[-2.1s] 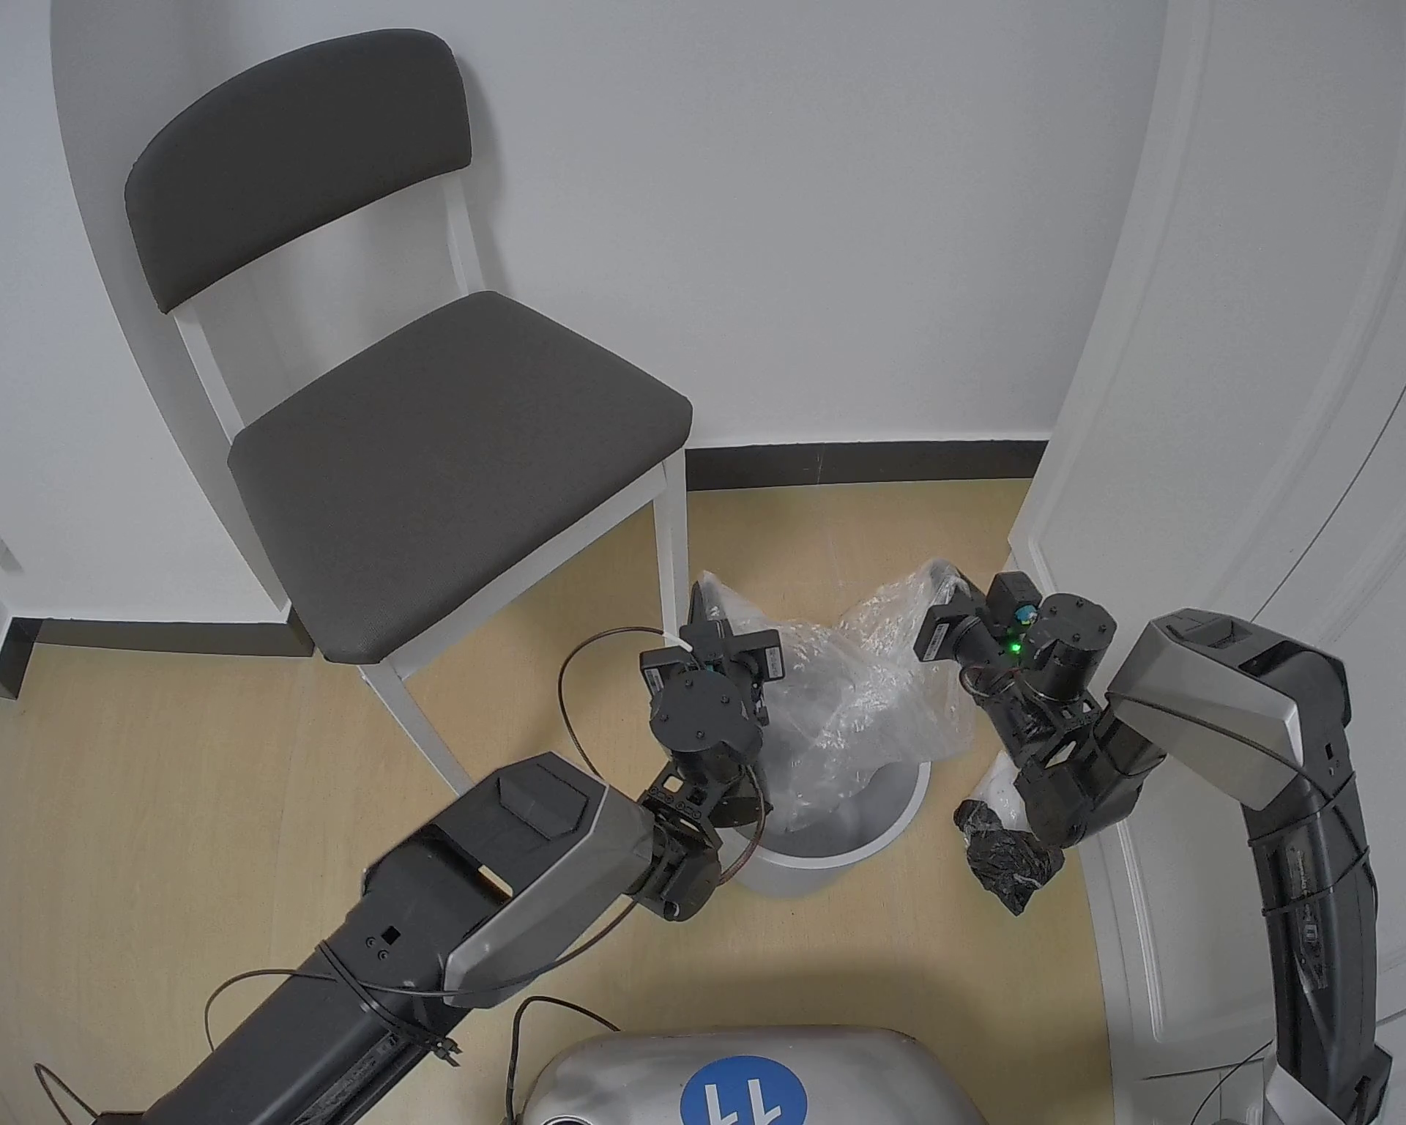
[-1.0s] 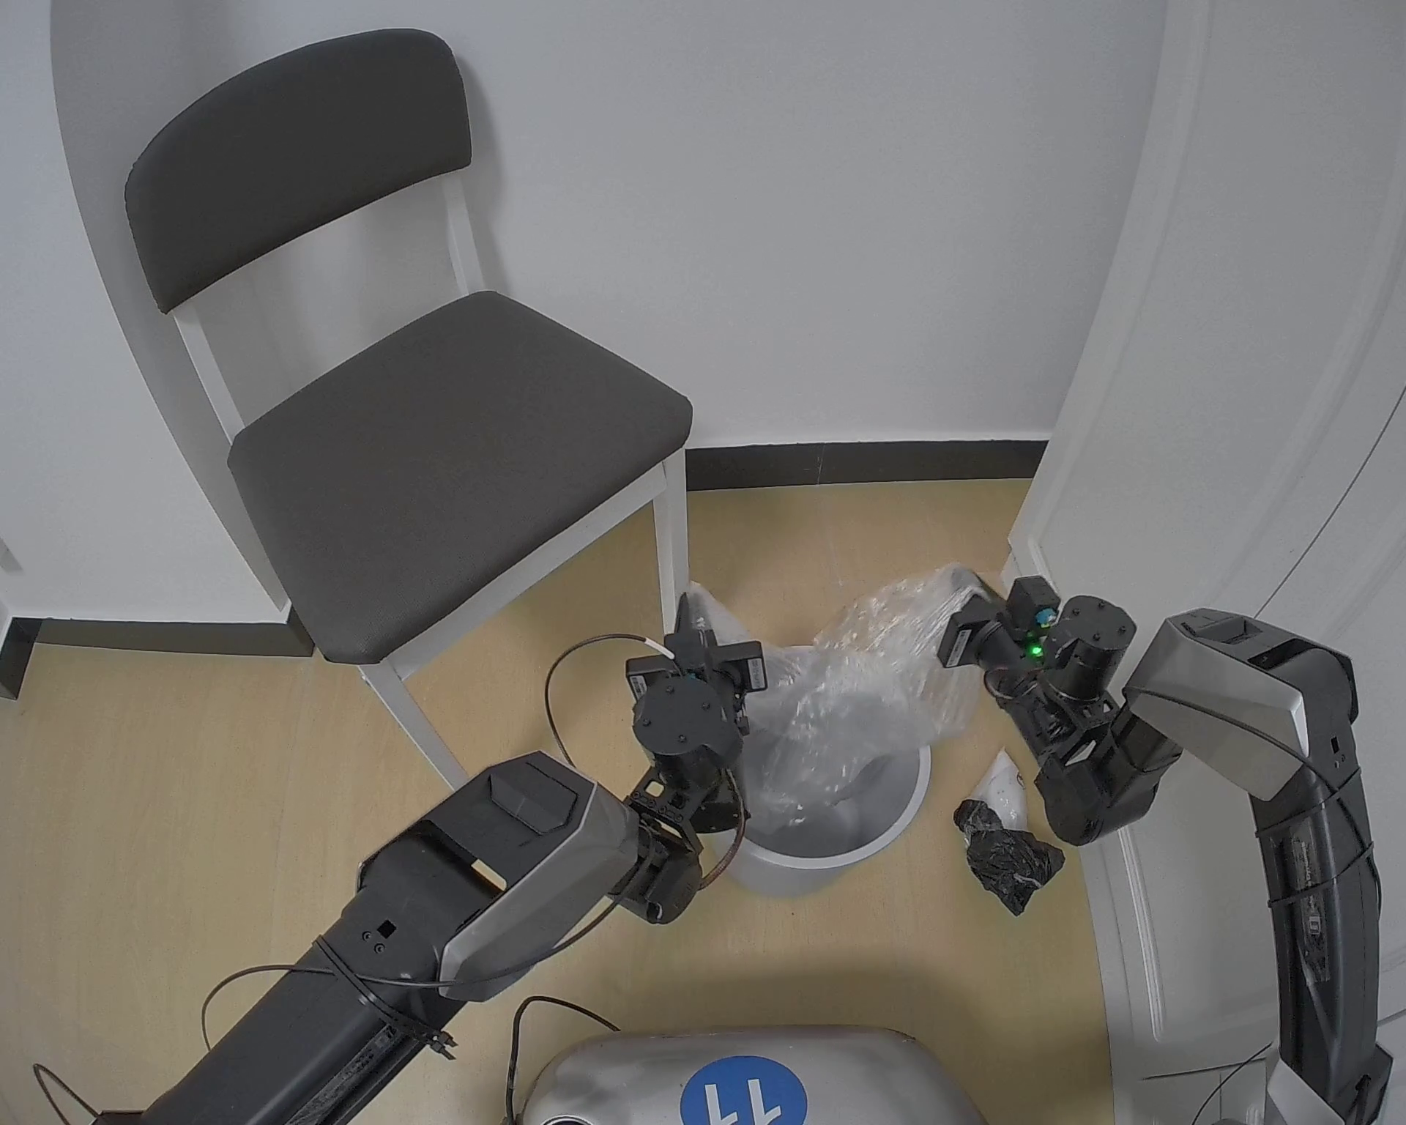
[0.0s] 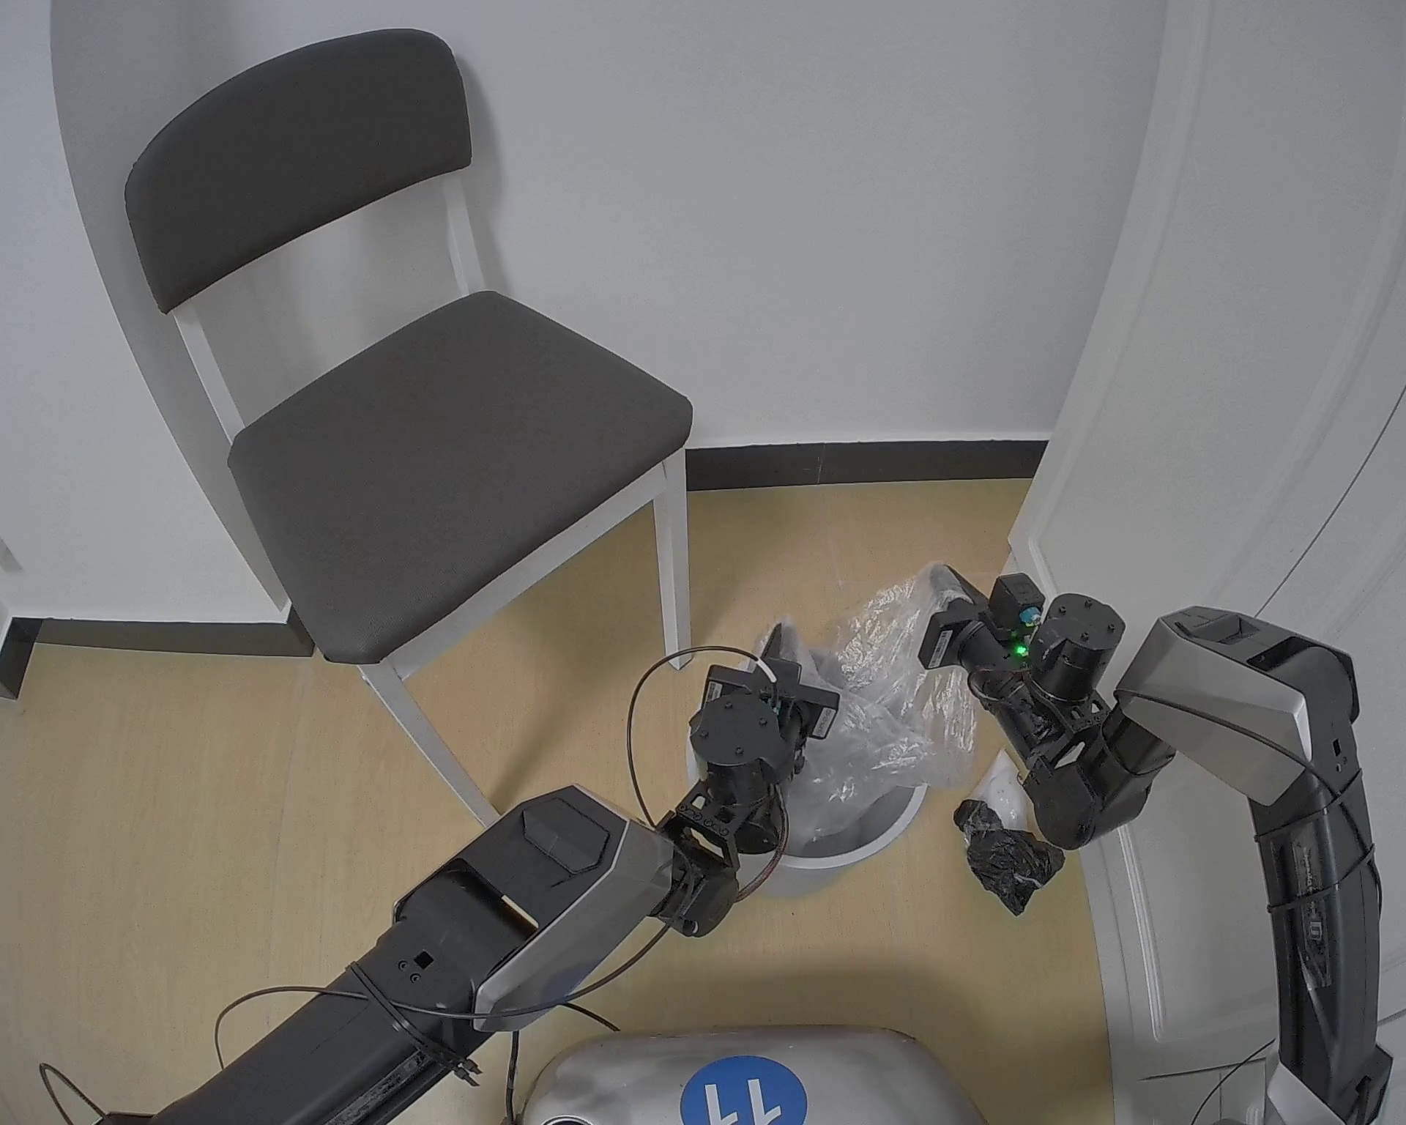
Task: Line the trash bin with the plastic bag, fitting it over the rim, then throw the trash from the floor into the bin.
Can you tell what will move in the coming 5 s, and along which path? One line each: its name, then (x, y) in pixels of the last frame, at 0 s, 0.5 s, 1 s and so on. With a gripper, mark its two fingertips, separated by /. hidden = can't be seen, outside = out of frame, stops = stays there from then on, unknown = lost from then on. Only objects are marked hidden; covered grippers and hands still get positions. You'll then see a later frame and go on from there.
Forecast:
clear plastic bag: (866, 705) (850, 692) (852, 710) (850, 719) (876, 754) (894, 778) (880, 759) (866, 740) (858, 752) (851, 771) (843, 796)
gray trash bin: (806, 769) (806, 769) (813, 802) (813, 802) (812, 798) stops
robot's left gripper: (778, 634)/(783, 635) (746, 596)/(752, 597) (749, 612)/(755, 613) (751, 610)/(757, 610) (725, 690)/(731, 691) (744, 838)/(750, 840) (691, 822)/(697, 824) (656, 808)/(662, 811) (681, 837)/(687, 841) (674, 869)/(680, 872) (664, 860)/(669, 863)
robot's right gripper: (936, 573)/(940, 572) (937, 572)/(942, 571) (937, 582)/(942, 582) (938, 603)/(943, 603) (993, 607)/(997, 606) (1008, 627)/(1012, 625) (993, 593)/(997, 592) (1006, 530)/(1010, 530) (974, 562)/(978, 562) (959, 608)/(963, 608) (970, 661)/(974, 660)

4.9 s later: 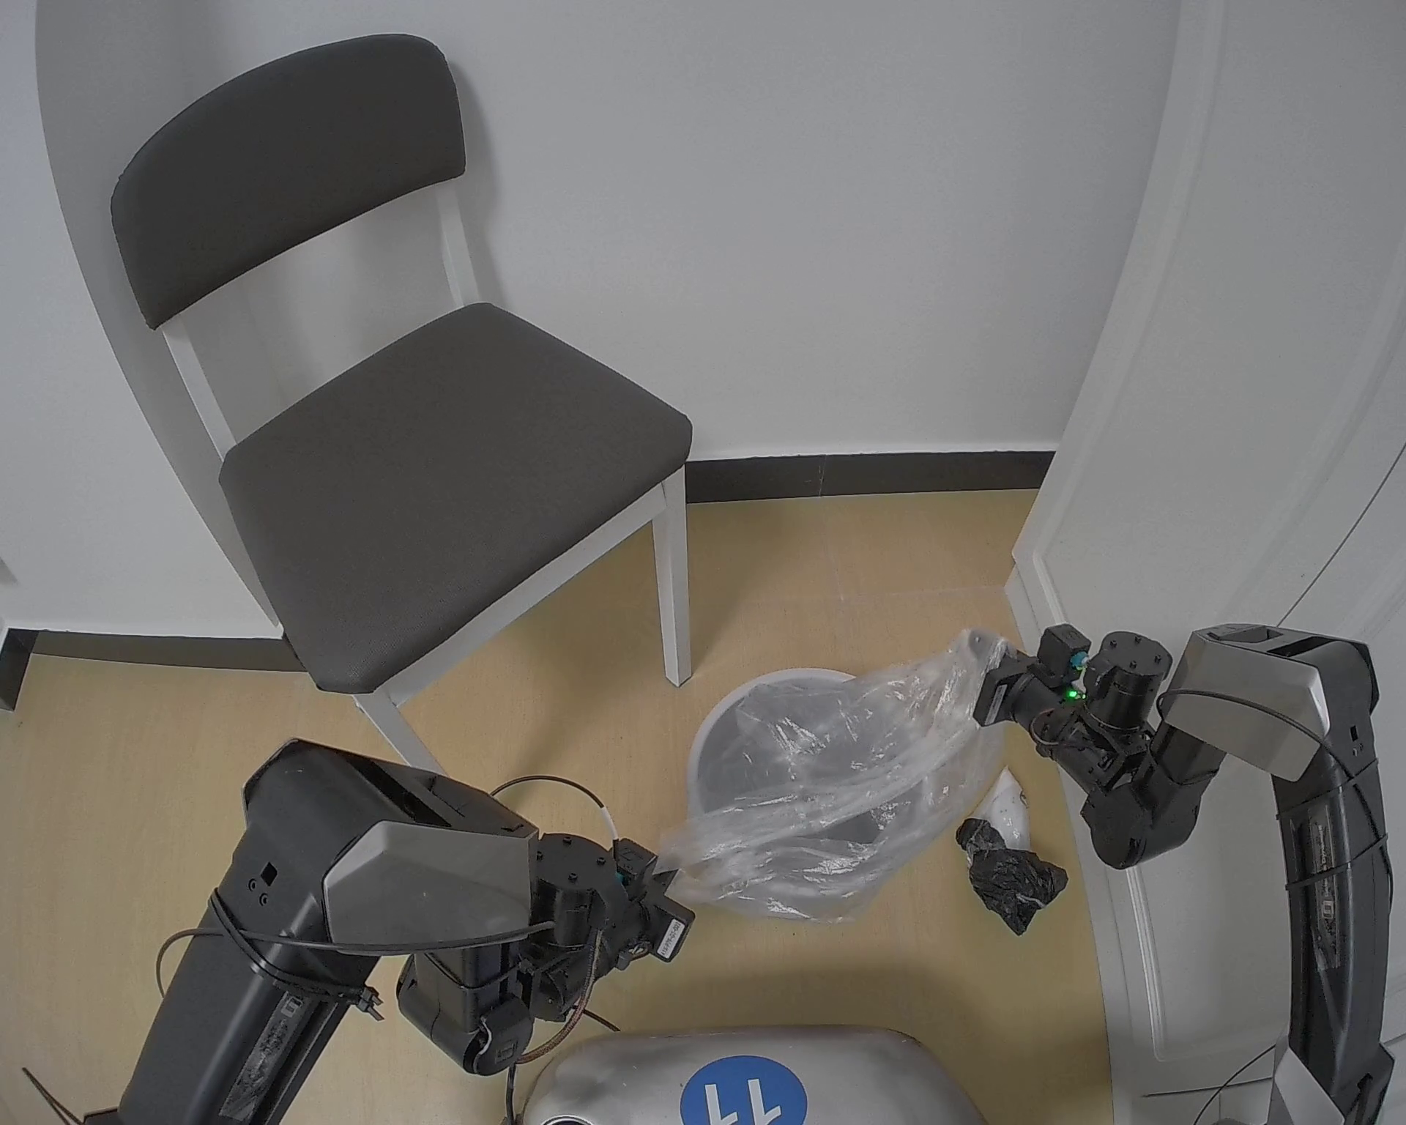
clear plastic bag: (846, 787) (828, 821) (808, 830) (795, 830) (789, 835) (793, 835) (808, 833) (814, 833) (819, 833) (813, 833) (807, 833)
robot's left gripper: (668, 861)/(673, 864) (659, 874)/(664, 877) (619, 831)/(625, 833) (594, 843)/(598, 845) (568, 842)/(573, 845) (574, 842)/(578, 845) stops
robot's right gripper: (972, 640)/(976, 639) (973, 731)/(977, 728) (952, 787)/(955, 784) (950, 782)/(954, 779) (950, 787)/(953, 784) (944, 798)/(950, 793) (973, 810)/(1026, 751) (1005, 817)/(1042, 760) (1055, 825)/(1057, 778) (1040, 793)/(1058, 746) (909, 792)/(989, 723)

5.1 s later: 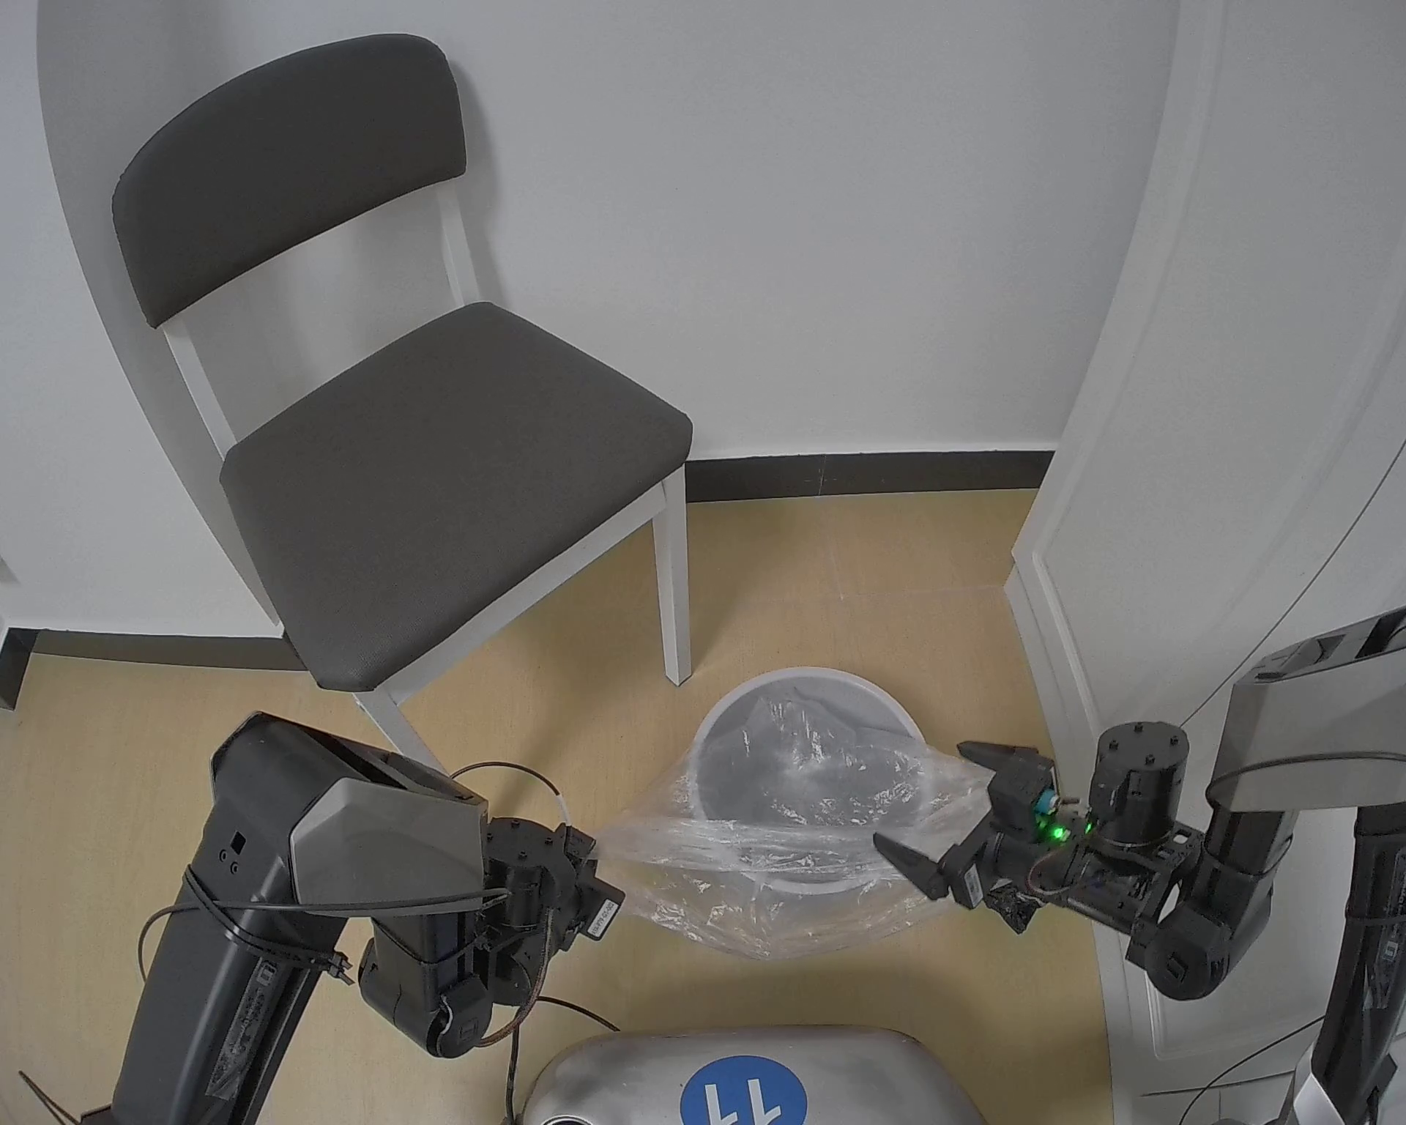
clear plastic bag: (806, 833) (808, 833) (808, 833) (806, 832) (804, 827) (798, 815) (799, 778) (801, 766) (802, 760) stops
robot's left gripper: (574, 838)/(591, 848) (538, 818)/(630, 868) (539, 820)/(631, 871) (547, 821)/(638, 874) (548, 821)/(638, 876) (555, 821)/(649, 873) (569, 800)/(671, 851) (581, 778)/(689, 833) (592, 774)/(701, 830) (596, 778)/(704, 833) (595, 760)/(704, 805)
robot's right gripper: (884, 835)/(963, 750) (860, 906)/(926, 805) (830, 898)/(894, 805) (824, 871)/(873, 813) (847, 799)/(851, 795) (826, 681)/(831, 677) (819, 617)/(823, 615) (815, 587)/(819, 585) (810, 596)/(814, 594) (784, 580)/(873, 554) (793, 665)/(880, 637)

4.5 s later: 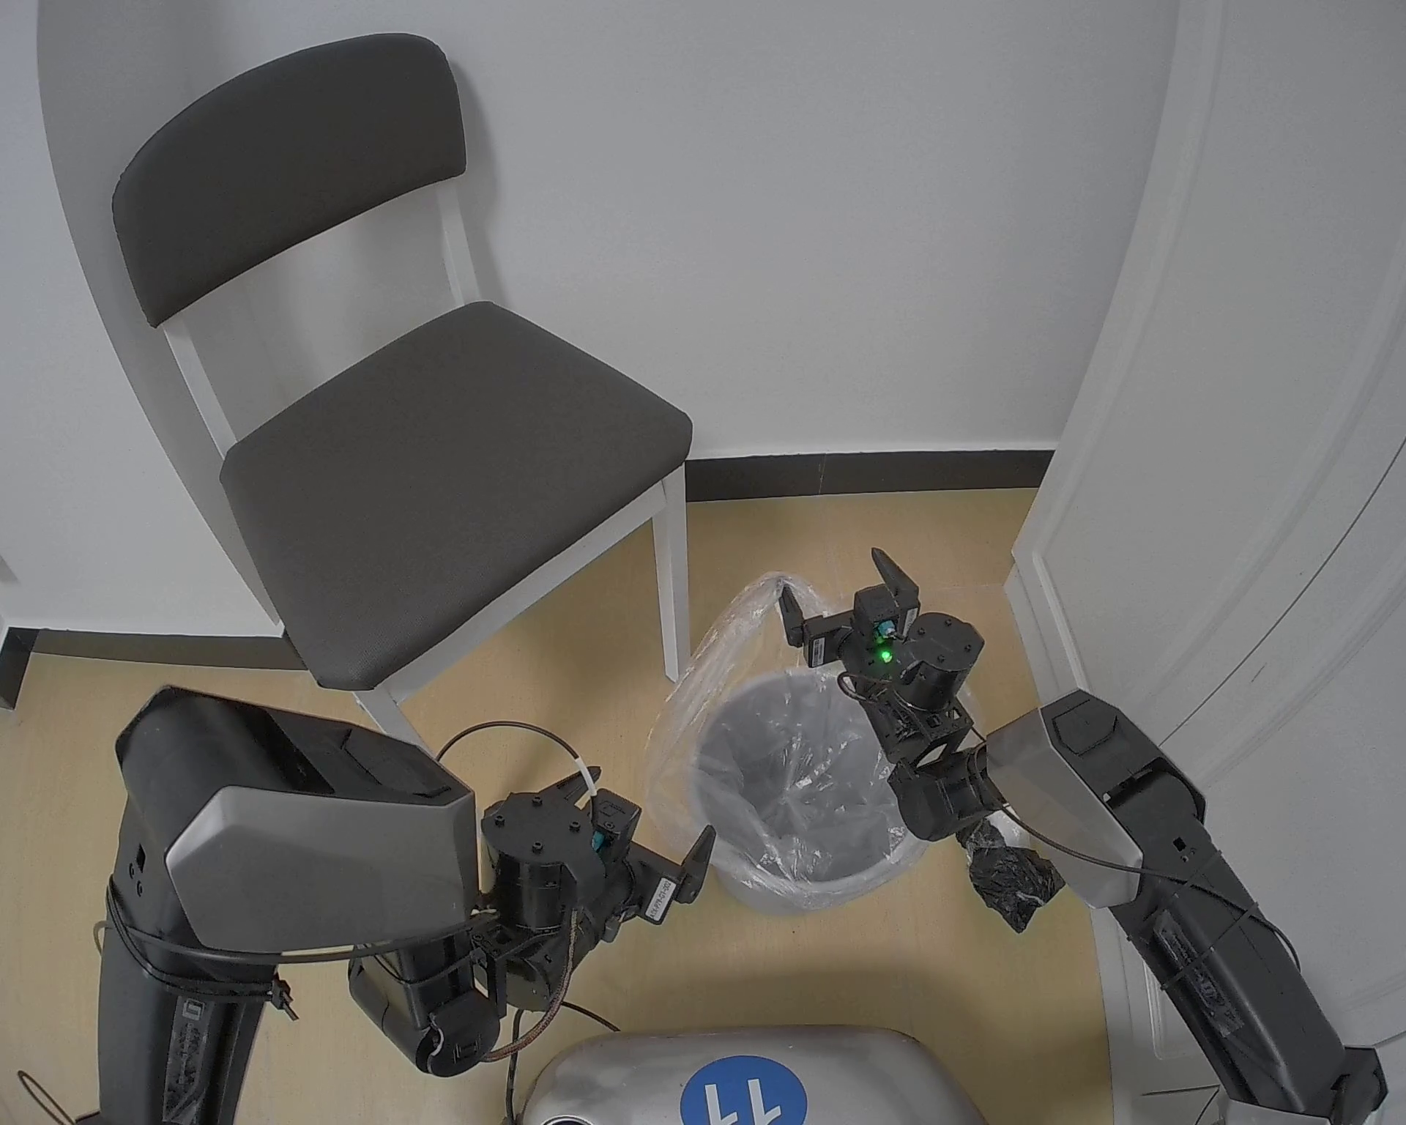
robot's left gripper: (596, 778)/(704, 833) (595, 760)/(704, 805) (571, 721)/(679, 737) (550, 717)/(652, 727) (552, 691)/(654, 696) (555, 667)/(657, 666) (562, 664)/(661, 662) (555, 673)/(653, 673) (571, 673)/(675, 670) (628, 679)/(733, 696) (606, 654)/(704, 672)
robot's right gripper: (784, 580)/(873, 554) (793, 665)/(880, 637) (886, 652)/(973, 634) (883, 696)/(967, 666) (899, 683)/(982, 657) (913, 657)/(995, 638) (883, 620)/(962, 619) (876, 653)/(952, 655) (881, 642)/(959, 645) (876, 605)/(957, 606) (890, 610)/(970, 607)

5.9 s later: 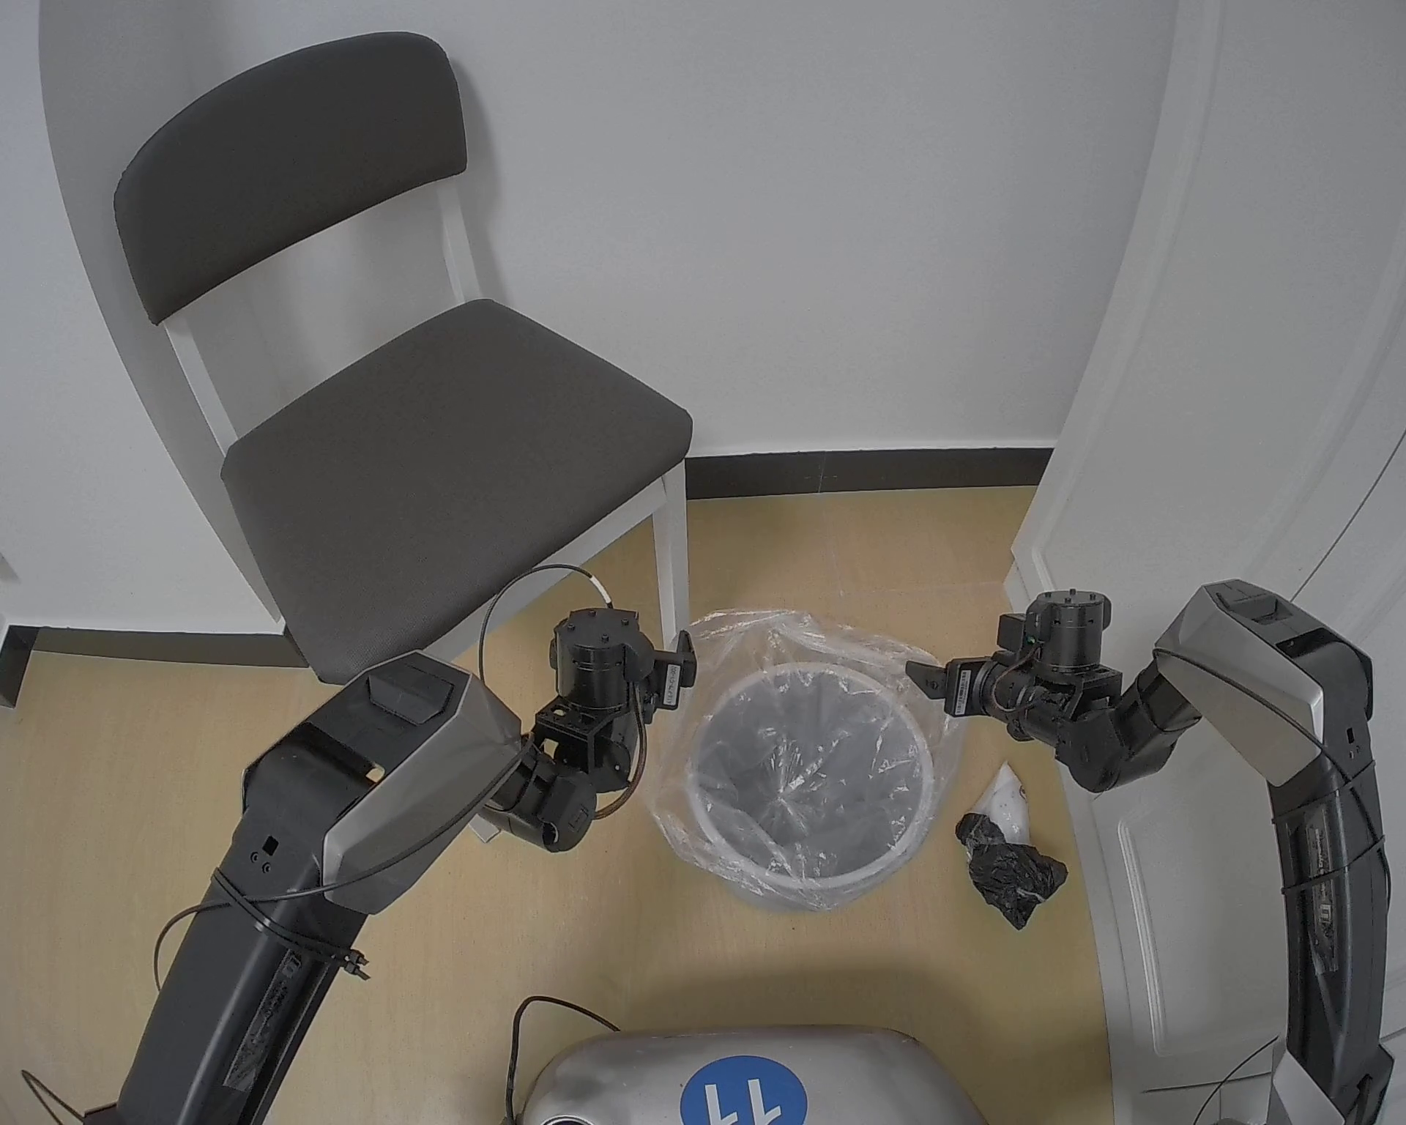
clear plastic bag: (806, 758) (807, 759) (802, 757) (800, 767) (799, 789) stops
robot's left gripper: (583, 627)/(679, 640) (625, 666)/(726, 689) (577, 655)/(671, 670) (585, 669)/(674, 684) (561, 702)/(647, 719) (545, 727)/(636, 746) (570, 727)/(665, 749) (568, 731)/(664, 753) (566, 732)/(662, 753) (581, 738)/(680, 761) (620, 745)/(722, 776)
robot's right gripper: (912, 666)/(986, 662) (912, 665)/(986, 661) (912, 654)/(985, 652) (910, 663)/(980, 667) (917, 702)/(986, 706) (933, 690)/(1005, 689) (949, 745)/(1017, 726) (932, 755)/(1000, 736) (916, 716)/(983, 700) (912, 726)/(977, 712) (989, 705)/(1053, 673)

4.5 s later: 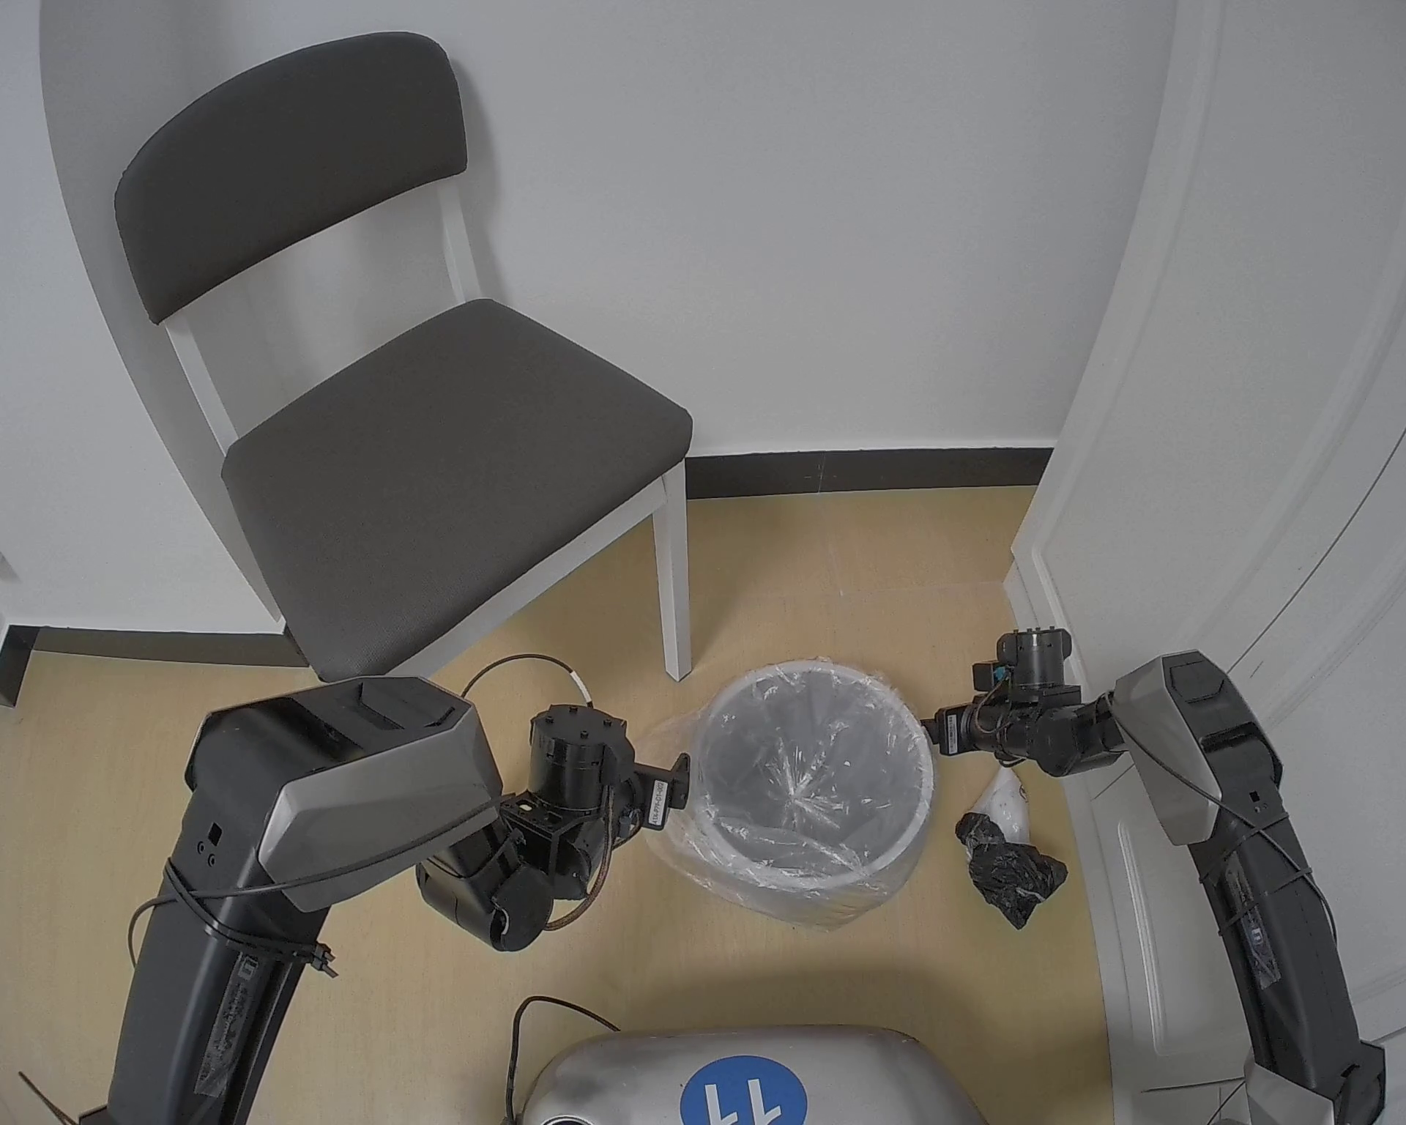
clear plastic bag: (795, 791) (797, 791) (797, 791) (797, 791) (797, 791) (796, 791) (793, 791) (791, 791) (787, 782) (789, 765) (791, 758)
gray trash bin: (808, 787) (808, 787) (808, 787) (808, 787) (808, 787) (808, 786) (808, 785) (808, 784) (806, 778) (806, 760) (800, 756)
robot's left gripper: (581, 738)/(680, 761) (620, 745)/(722, 776) (735, 739)/(837, 785) (766, 750)/(861, 797) (743, 775)/(833, 821) (717, 826)/(810, 875) (700, 835)/(798, 884) (691, 859)/(790, 907) (659, 832)/(756, 874) (661, 807)/(754, 847) (634, 782)/(719, 827)
robot's right gripper: (912, 726)/(977, 712) (989, 705)/(1053, 673) (1053, 617)/(1116, 581) (1056, 568)/(1120, 544) (1037, 493)/(1100, 493) (1048, 490)/(1111, 490) (1054, 494)/(1116, 494) (1058, 494)/(1120, 494) (1060, 497)/(1122, 497) (1058, 508)/(1120, 506) (1044, 531)/(1106, 526)

